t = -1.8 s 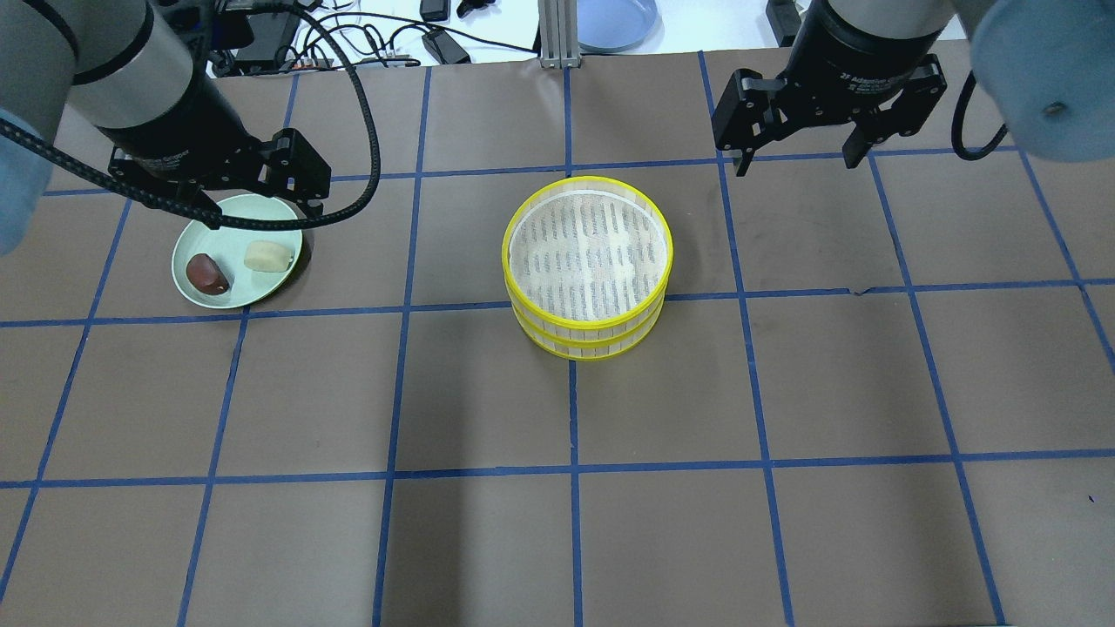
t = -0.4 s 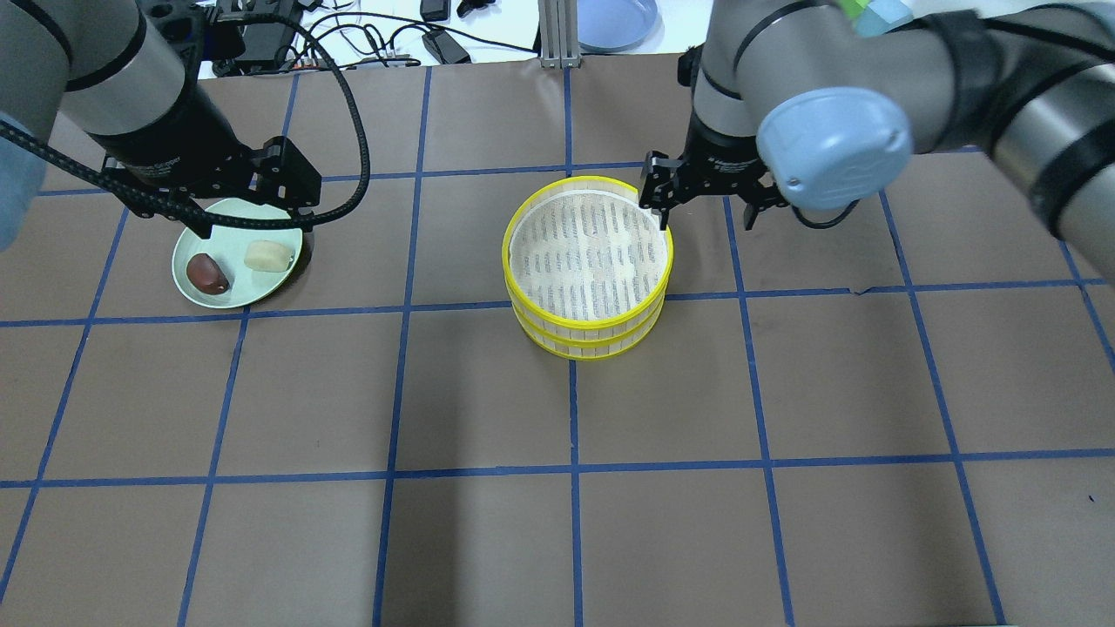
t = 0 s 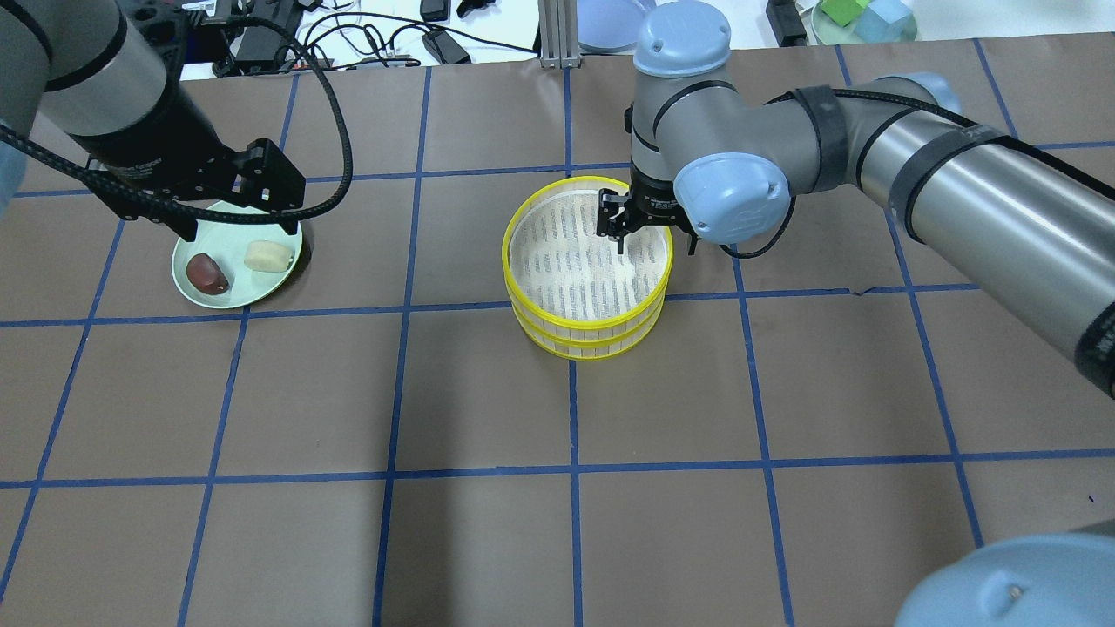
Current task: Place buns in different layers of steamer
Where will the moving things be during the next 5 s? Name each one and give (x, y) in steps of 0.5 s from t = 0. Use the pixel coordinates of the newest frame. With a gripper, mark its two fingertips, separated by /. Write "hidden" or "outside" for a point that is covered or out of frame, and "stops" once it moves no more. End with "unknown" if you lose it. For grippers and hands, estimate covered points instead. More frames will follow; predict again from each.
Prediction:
yellow-rimmed steamer tier: (587, 258) (582, 254) (612, 232) (797, 237) (920, 241) (921, 243) (912, 239) (902, 235) (895, 242) (890, 256) (884, 268)
white bun: (267, 256) (267, 256) (267, 256) (267, 256) (267, 256) (266, 255) (263, 253) (260, 250) (318, 238) (402, 222) (482, 213)
robot's left gripper: (200, 236)/(292, 229) (120, 235)/(200, 239) (154, 232)/(221, 239) (190, 226)/(250, 233) (216, 223)/(271, 229) (233, 239)/(285, 244) (250, 251)/(281, 254) (260, 248)/(267, 249) (265, 226)/(269, 227) (365, 194)/(369, 195) (490, 203)/(495, 203)
robot's right gripper: (624, 245)/(691, 246) (644, 254)/(669, 254) (707, 225)/(713, 225) (944, 205)/(952, 204) (1019, 213)/(1026, 212) (1015, 214)/(1022, 213) (1006, 220)/(1013, 219) (996, 221)/(1003, 220) (997, 205)/(1004, 204) (986, 237)/(993, 236) (979, 244)/(986, 243)

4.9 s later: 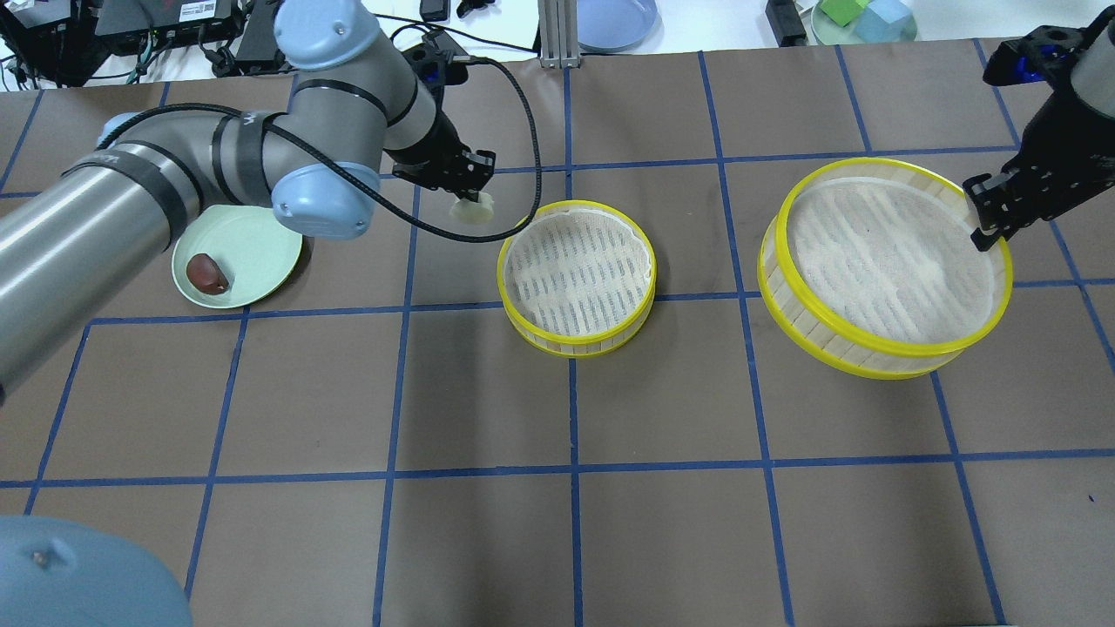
yellow-rimmed steamer tier: (885, 266) (880, 275) (876, 282) (874, 286) (871, 290) (857, 287) (736, 270) (622, 256) (583, 257) (573, 263) (572, 257)
white bun: (472, 209) (530, 234) (571, 251) (577, 251) (578, 251) (578, 251) (578, 251) hidden hidden hidden hidden
robot's left gripper: (470, 198)/(475, 198) (555, 231)/(560, 230) (566, 246)/(578, 245) (507, 230)/(565, 228) (371, 204)/(431, 202) (262, 216)/(321, 216) (207, 231)/(264, 236) (206, 244)/(261, 248) (200, 256)/(253, 259) (193, 259)/(246, 265) (190, 263)/(242, 272)
robot's right gripper: (980, 241)/(987, 240) (972, 259)/(979, 258) (970, 254)/(977, 253) (967, 264)/(974, 263) (965, 263)/(972, 262) (954, 271)/(960, 271) (812, 267)/(819, 267) (691, 256)/(697, 257) (662, 262)/(668, 262) (656, 266)/(662, 266) (653, 258)/(658, 259)

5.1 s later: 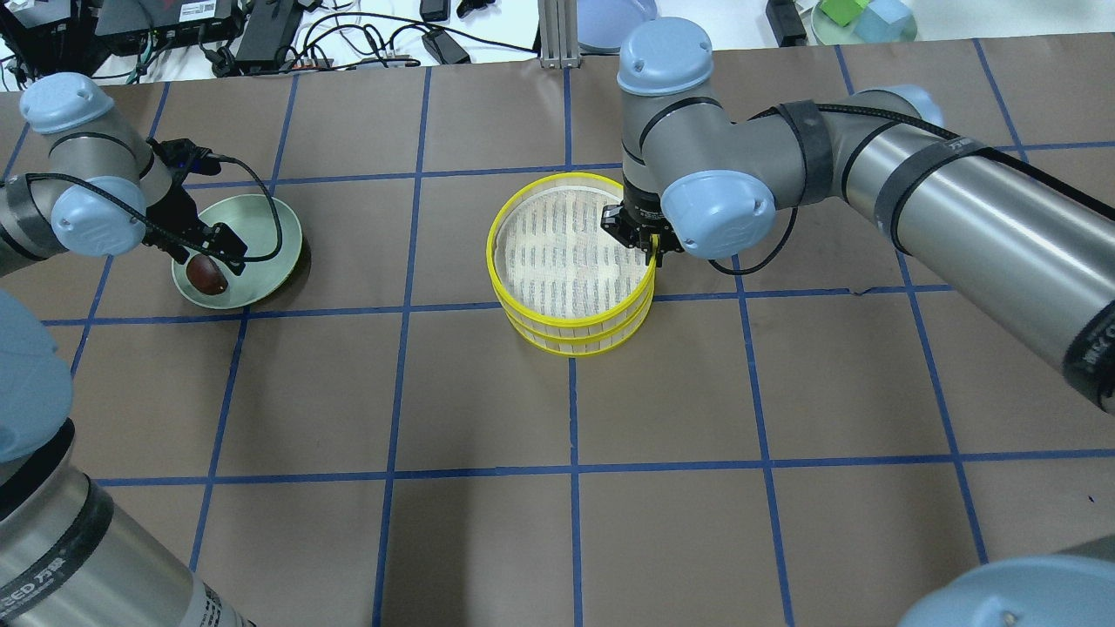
brown bun: (207, 273) (210, 277) (207, 267) (255, 228) (375, 192) (445, 198) (500, 216) (554, 233) (547, 235) stops
robot's left gripper: (190, 264)/(242, 273) (203, 273)/(241, 280) (213, 264)/(223, 265) (254, 224)/(263, 223) (374, 181)/(380, 179) (481, 193)/(487, 191) (530, 211)/(538, 207) (522, 219)/(557, 204) (467, 205)/(531, 187) (324, 169)/(392, 163) (225, 169)/(307, 169)
robot's right gripper: (653, 258)/(658, 259) (654, 265)/(661, 265) (650, 222)/(704, 227) (716, 205)/(813, 200) (759, 185)/(859, 181) (765, 183)/(863, 172) (764, 187)/(862, 175) (758, 195)/(855, 183) (758, 198)/(855, 186) stops

